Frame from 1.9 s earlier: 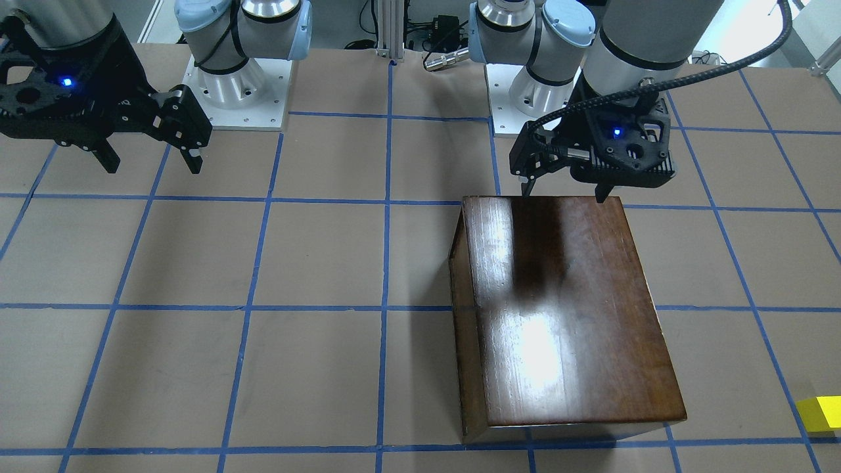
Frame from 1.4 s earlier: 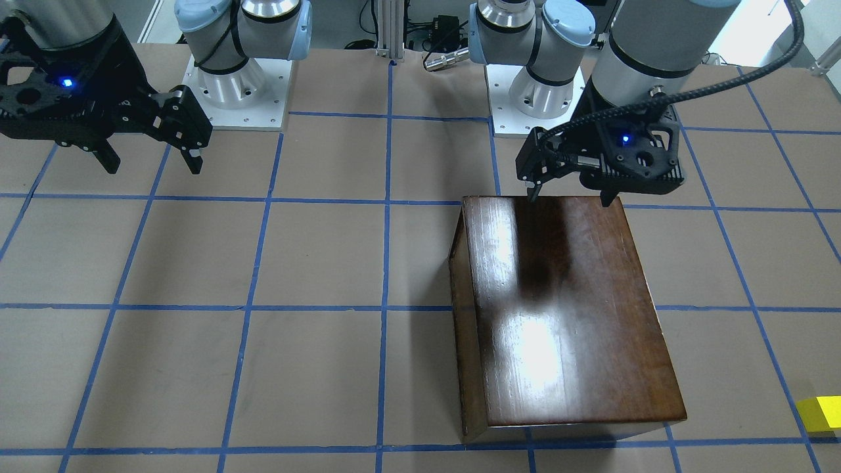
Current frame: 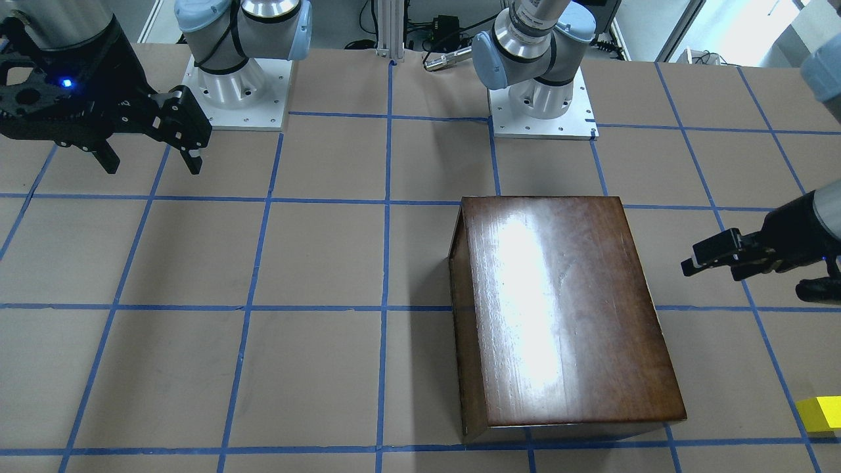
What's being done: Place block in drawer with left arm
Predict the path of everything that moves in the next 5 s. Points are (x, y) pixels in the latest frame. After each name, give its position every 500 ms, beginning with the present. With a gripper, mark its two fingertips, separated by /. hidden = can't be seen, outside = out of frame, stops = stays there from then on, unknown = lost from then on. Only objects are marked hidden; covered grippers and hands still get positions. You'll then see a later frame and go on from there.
wooden drawer: hidden hidden hidden hidden (579, 311) (584, 311) (593, 311) (602, 311) (614, 311) (622, 311) (630, 310)
robot's left gripper: (728, 276)/(682, 271) (702, 297)/(662, 291) (691, 301)/(654, 298) (685, 306)/(648, 303) (680, 314)/(643, 311) (682, 318)/(644, 315) (689, 318)/(651, 315) (700, 315)/(663, 313) (709, 313)/(673, 311) (718, 311)/(683, 309) (725, 309)/(691, 307)

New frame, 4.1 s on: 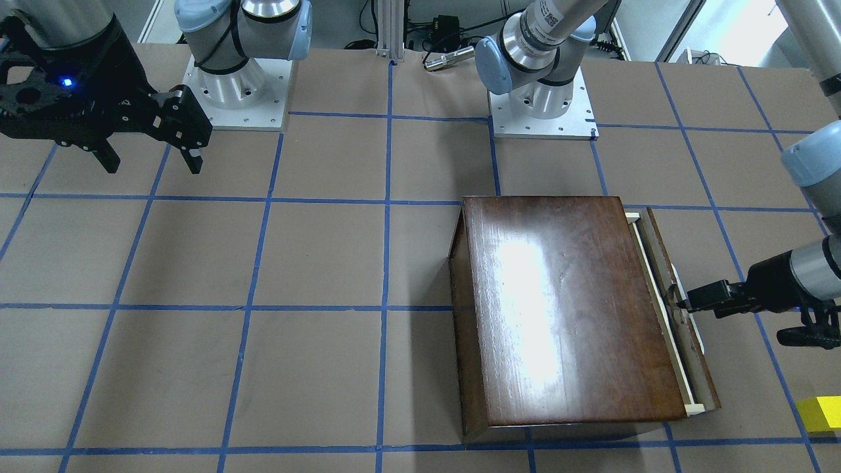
wooden drawer: (616, 311) (624, 311) (631, 310) (639, 310) (644, 310) (646, 310) stops
robot's left gripper: (711, 313)/(675, 311) (721, 310)/(686, 309) (726, 308)/(692, 307) (731, 307)/(697, 306) (736, 306)/(703, 305) (740, 305)/(707, 304) (741, 305)/(707, 304) (743, 303)/(711, 302) (751, 299)/(718, 298) (779, 291)/(743, 290) (831, 299)/(783, 290)

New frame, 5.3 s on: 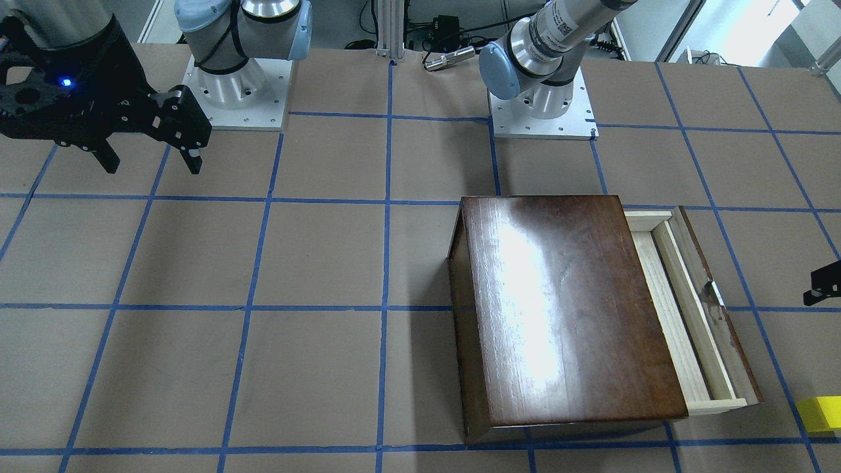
yellow block: (823, 414) (823, 414) (823, 414) (823, 414) (823, 414) (823, 414) (823, 414) (823, 414) (824, 413) (826, 411) (827, 390)
robot's left gripper: outside/(806, 301) outside/(827, 319) outside/(833, 339) outside/(828, 371) outside/(816, 383) outside/(815, 381) (839, 437)/(813, 386) (833, 436)/(808, 386) (826, 431)/(807, 393) (830, 428)/(815, 398) outside/(840, 389)

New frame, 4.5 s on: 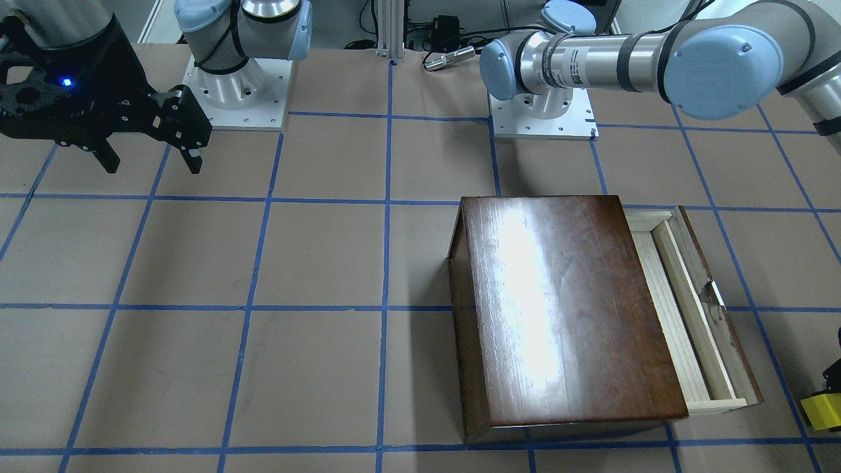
yellow block: (827, 411) (827, 388) (827, 365) (802, 346) (756, 330) (711, 314) (685, 305) (677, 303) (671, 302) stops
robot's left gripper: (831, 427)/(816, 398) outside outside (798, 365)/(786, 327) (734, 350)/(725, 314) (701, 333)/(694, 299) (684, 322)/(677, 289) (677, 318)/(669, 286) (673, 318)/(665, 287) (680, 325)/(666, 274) (710, 309)/(689, 257)

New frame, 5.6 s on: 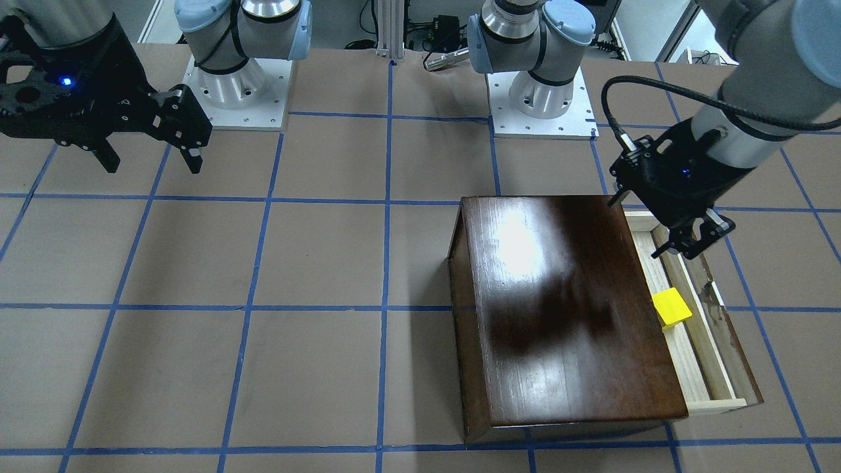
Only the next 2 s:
robot's left gripper: (651, 252)/(611, 206) (618, 218)/(563, 188) (599, 201)/(533, 187) (597, 194)/(530, 184) (599, 191)/(532, 182)

